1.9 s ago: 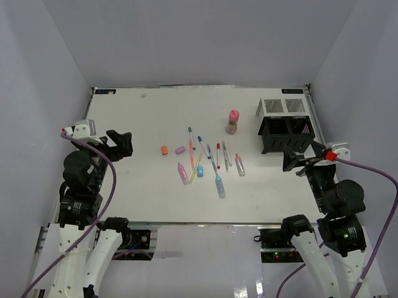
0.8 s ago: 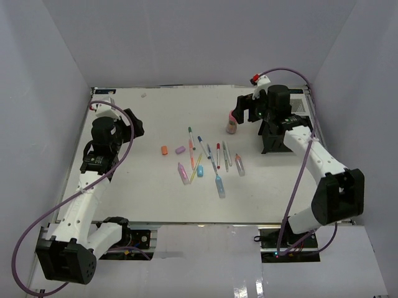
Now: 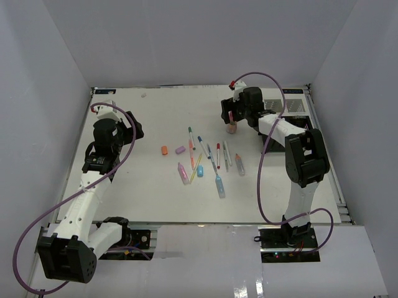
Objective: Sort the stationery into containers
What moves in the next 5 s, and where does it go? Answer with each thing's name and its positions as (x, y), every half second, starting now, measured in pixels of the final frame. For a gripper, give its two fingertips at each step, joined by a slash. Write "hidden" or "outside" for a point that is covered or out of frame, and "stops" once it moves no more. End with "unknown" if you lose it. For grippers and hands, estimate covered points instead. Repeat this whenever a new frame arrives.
pink-capped clear tube: (233, 122) (250, 99) (261, 84) hidden hidden hidden (296, 108) stops
robot's right gripper: (222, 115)/(236, 109) (229, 110)/(236, 107) (283, 71)/(293, 70) (297, 88)/(307, 89) (291, 98)/(301, 99) (280, 95)/(298, 96) (230, 128)/(245, 125) (227, 148)/(234, 146) (228, 150)/(232, 149) (226, 148)/(230, 147) (225, 146)/(228, 145)

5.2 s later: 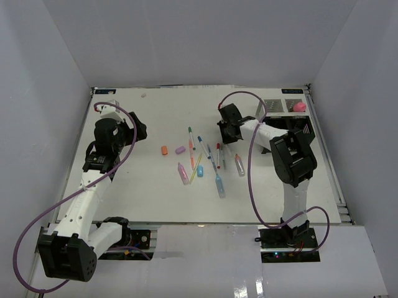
grey-white marker: (227, 146) (247, 104) hidden hidden hidden hidden (268, 110) stops
red-capped marker: (218, 156) (218, 156) (218, 156) (218, 156) (218, 156) (218, 156) (218, 156) (218, 156) (216, 150) (236, 121) (267, 92)
robot's right gripper: (226, 141)/(226, 141) (245, 97)/(246, 97) (273, 89)/(274, 89) (271, 97)/(277, 97) (263, 93)/(278, 92) (227, 133)/(239, 130) (216, 149)/(222, 148) (215, 154)/(220, 154) (215, 150)/(216, 150) (218, 112)/(219, 112) (276, 83)/(277, 83)

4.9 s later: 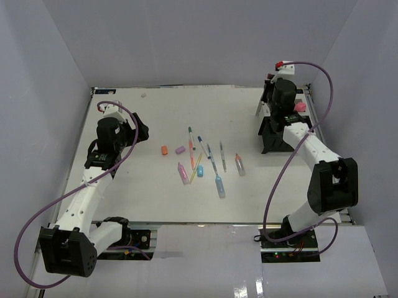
red-capped marker: (267, 89) (268, 99) (269, 107) (267, 107) (267, 107) (267, 107) (267, 107) hidden (267, 107) hidden (267, 107)
blue-capped marker: (204, 147) (204, 147) (204, 147) (204, 147) (204, 147) (204, 146) (204, 144) (242, 100) (263, 103) hidden (277, 106)
thin grey-green pen: (223, 156) (223, 156) (223, 156) (223, 156) (223, 156) (224, 156) (227, 156) (233, 156) stops
thin blue pen: (212, 159) (212, 159) (212, 159) (212, 159) (212, 159) (215, 158) (225, 157) stops
robot's left gripper: (128, 132)/(147, 127) (129, 133)/(147, 128) (130, 133)/(148, 128) (130, 133)/(148, 128) (130, 133)/(148, 128) (130, 133)/(148, 128) (130, 133)/(148, 128) (130, 133)/(148, 128) (130, 133)/(148, 128) (130, 134)/(149, 129) (141, 138)/(158, 133)
robot's right gripper: (266, 85)/(268, 85) (279, 88)/(280, 88) (270, 95)/(279, 95) (214, 115)/(223, 111) (200, 143)/(206, 140) (199, 144)/(203, 142) (201, 140)/(202, 139) (258, 83)/(259, 83) (279, 86)/(280, 86) (270, 94)/(283, 95) (249, 111)/(268, 112)

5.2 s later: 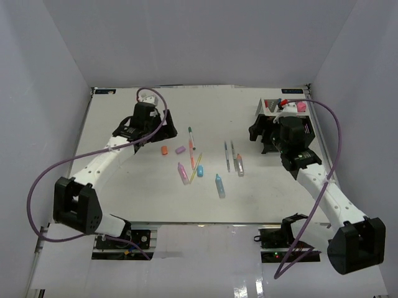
green-capped marker: (192, 138) (192, 138) (192, 138) (192, 138) (193, 138) (197, 136) (204, 132) (210, 129) (211, 130) (212, 130) (220, 127)
robot's left gripper: (158, 136)/(176, 132) (186, 138)/(201, 136) (190, 140)/(196, 139) (192, 141)/(195, 141) (192, 143)/(195, 143) (196, 141)/(198, 140) (208, 133)/(210, 133) (206, 136)/(207, 137) (205, 138)/(206, 139) (206, 138)/(207, 139) (193, 128)/(210, 140)
robot's right gripper: (250, 128)/(270, 129) (256, 147)/(275, 149) (256, 151)/(275, 152) (256, 153)/(275, 153) (256, 152)/(275, 153) (254, 153)/(273, 153) (239, 129)/(255, 128) (214, 120)/(228, 119) (211, 123)/(220, 122) (212, 125)/(214, 124) (226, 115)/(228, 115)

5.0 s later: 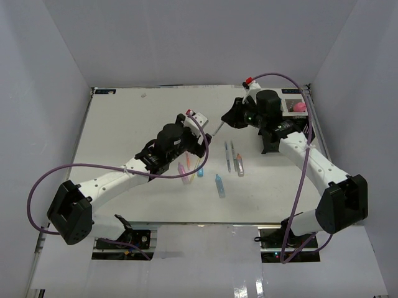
green-capped marker: (220, 127) hidden hidden (272, 107) (272, 107) (272, 107) (272, 107) (272, 107) hidden hidden hidden
thin orange pen: (188, 156) (188, 156) (188, 156) (188, 156) (188, 156) (188, 155) (192, 146) (207, 128) (214, 136) stops
robot's left gripper: (194, 128)/(210, 141) (183, 130)/(202, 136) (176, 134)/(195, 136) (178, 142)/(196, 143) (183, 153)/(194, 152) (186, 157)/(192, 156) (191, 145)/(192, 145) (208, 133)/(209, 134) (210, 144)/(211, 145) (211, 144)/(211, 145) (209, 143)/(213, 148)
robot's right gripper: (223, 117)/(225, 117) (271, 93)/(273, 93) (276, 96)/(281, 96) (272, 99)/(289, 101) (265, 136)/(282, 138) (264, 141)/(281, 142) (258, 143)/(274, 143) (241, 135)/(253, 133) (221, 128)/(231, 125) (215, 132)/(220, 130) (217, 132)/(218, 132)

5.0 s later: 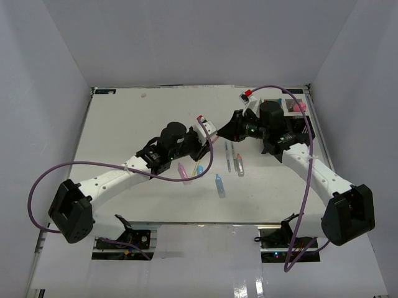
thin orange pen: (215, 138) (267, 119) hidden (301, 129) hidden hidden hidden hidden hidden hidden hidden
thin yellow pen: (196, 168) (196, 168) (196, 168) (196, 168) (196, 168) (196, 168) (196, 168) (196, 168) (195, 167) (197, 158) (205, 143)
robot's left gripper: (209, 143)/(213, 148) (199, 136)/(213, 150) (190, 137)/(207, 147) (190, 137)/(207, 146) (190, 148)/(207, 155) (189, 162)/(198, 165) (190, 167)/(196, 169) (190, 169)/(197, 171) (192, 168)/(195, 169) (196, 160)/(197, 160) (204, 145)/(205, 145)
robot's right gripper: (217, 132)/(218, 132) (267, 114)/(268, 114) (312, 117)/(313, 118) (303, 120)/(311, 123) (291, 122)/(308, 128) (281, 132)/(297, 137) (281, 132)/(296, 137) (281, 132)/(296, 137) (281, 132)/(296, 137) (275, 133)/(291, 136) (246, 133)/(258, 132)

